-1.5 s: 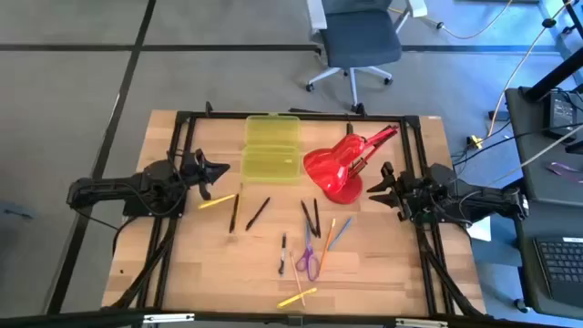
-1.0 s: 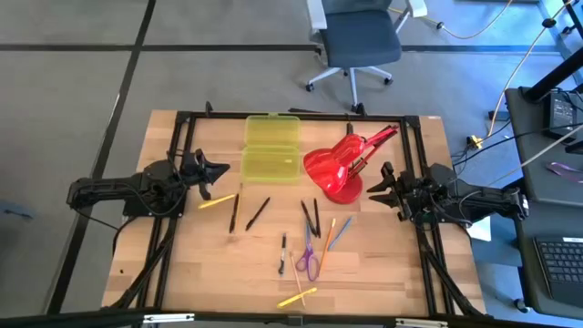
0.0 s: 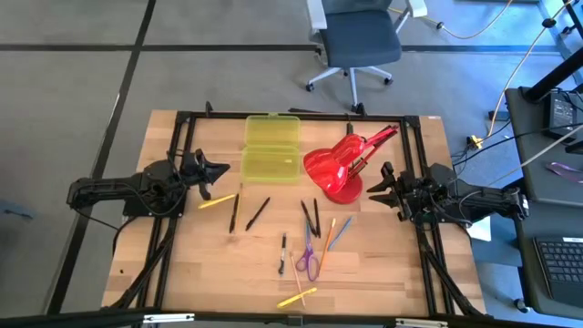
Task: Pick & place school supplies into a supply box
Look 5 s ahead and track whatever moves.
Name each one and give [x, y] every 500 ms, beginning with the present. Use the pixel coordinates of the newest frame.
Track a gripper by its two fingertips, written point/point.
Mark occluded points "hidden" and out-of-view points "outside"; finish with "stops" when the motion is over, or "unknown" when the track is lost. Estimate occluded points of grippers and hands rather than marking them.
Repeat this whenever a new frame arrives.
robot's left gripper: [230, 166]/[230, 166] [230, 166]/[230, 166] [230, 166]/[230, 166] [230, 166]/[230, 166] [230, 166]/[230, 166] [230, 165]/[230, 165] [230, 164]/[230, 165] [230, 166]/[231, 173] [229, 165]/[228, 174] [220, 178]/[224, 187] [206, 195]/[210, 203]
robot's right gripper: [369, 197]/[367, 192] [369, 197]/[367, 192] [369, 197]/[367, 192] [369, 197]/[367, 192] [369, 197]/[367, 192] [369, 197]/[367, 192] [369, 197]/[367, 192] [369, 197]/[367, 192] [369, 197]/[367, 191] [366, 184]/[366, 179] [366, 185]/[366, 179]

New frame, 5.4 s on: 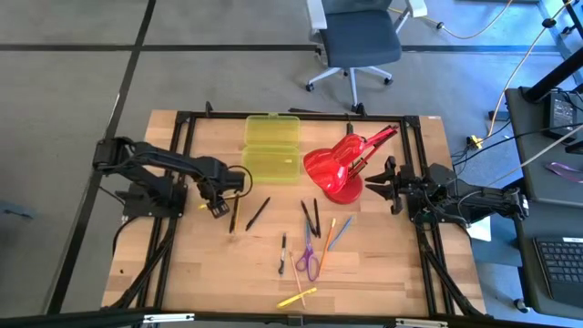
yellow pen: [217, 201] [217, 201] [219, 203] [220, 198] [253, 169] [259, 165] [265, 161] [271, 157] stops
robot's left gripper: [209, 196]/[213, 205] [207, 200]/[210, 207] [208, 204]/[209, 206] [213, 198]/[214, 200] [258, 172]/[258, 175] [265, 159]/[265, 162] [263, 159]/[263, 161] [264, 158]/[264, 162] [263, 157]/[263, 162] [259, 147]/[260, 156] [257, 167]/[259, 175]

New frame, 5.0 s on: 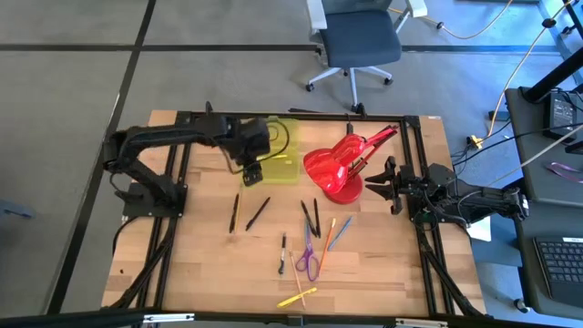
black pen: [234, 213] [234, 213] [234, 213] [234, 213] [234, 213] [237, 214] [242, 206] [250, 186] [259, 165] [265, 158] [267, 159]
wooden pencil: [238, 208] [238, 208] [238, 208] [238, 208] [240, 208] [249, 210] [255, 211] stops
robot's left gripper: [257, 167]/[259, 175] [229, 196]/[237, 202] [225, 211]/[233, 214] [224, 220]/[233, 223] [225, 224]/[232, 228] [228, 226]/[230, 227] [233, 218]/[234, 219] [248, 189]/[249, 191] [255, 167]/[256, 169] [258, 156]/[259, 158] [261, 160]/[261, 162]
robot's right gripper: [366, 185]/[365, 180] [366, 185]/[365, 180] [366, 185]/[365, 180] [366, 185]/[365, 180] [366, 185]/[365, 180] [366, 185]/[365, 180] [366, 185]/[365, 180] [366, 185]/[365, 180] [365, 182]/[365, 176] [366, 172]/[367, 167] [366, 172]/[367, 167]

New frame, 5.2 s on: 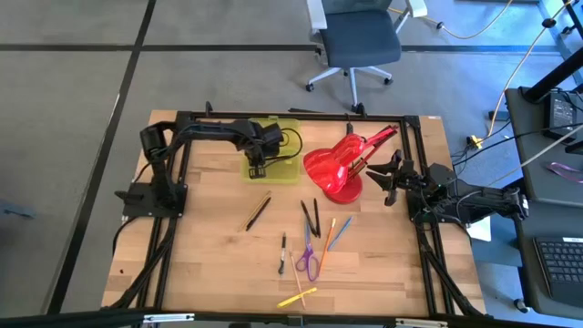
robot's left gripper: [259, 159]/[259, 161] [258, 157]/[259, 160] [257, 156]/[257, 161] [255, 164]/[258, 170] [263, 176]/[269, 184] [267, 185]/[274, 192] [265, 188]/[272, 194] [265, 190]/[272, 195] [268, 194]/[270, 196] stops

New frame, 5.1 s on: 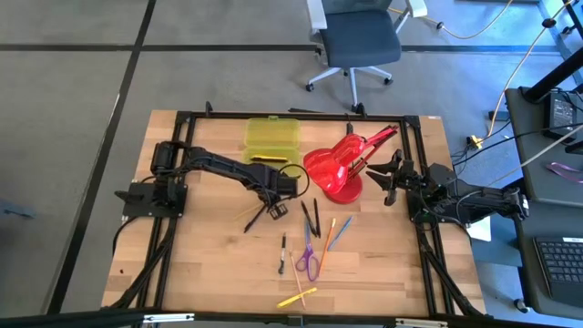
wooden pencil: [254, 207] [261, 185] [265, 175] [269, 169] stops
robot's left gripper: [271, 197]/[272, 198] [276, 187]/[276, 187] [290, 155]/[290, 156] [291, 155]/[291, 155] [290, 161]/[290, 161] [293, 164]/[293, 165] [282, 161]/[283, 167] [258, 179]/[262, 185] [260, 209]/[266, 218] [245, 215]/[253, 222] [242, 222]/[250, 229]

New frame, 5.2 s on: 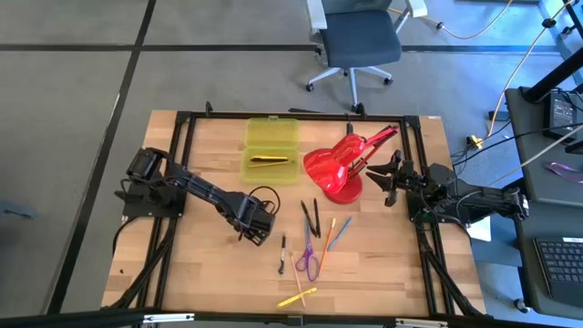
black pen: [257, 217] [260, 214] [263, 211] [269, 185] [271, 161] stops
robot's left gripper: [242, 225]/[250, 232] [246, 226]/[248, 228] [248, 224]/[249, 226] [255, 193]/[257, 196] [254, 161]/[255, 164] [254, 156]/[254, 159] [255, 158]/[255, 161] [255, 158]/[255, 161] [258, 152]/[258, 156] [261, 153]/[262, 157] [257, 166]/[257, 170]
robot's right gripper: [366, 173]/[367, 168] [366, 173]/[367, 168] [366, 173]/[367, 168] [366, 173]/[367, 168] [366, 173]/[367, 167] [366, 172]/[367, 167] [366, 173]/[367, 167] [366, 173]/[367, 167] [366, 172]/[367, 167] [365, 182]/[365, 177] [358, 191]/[358, 185]

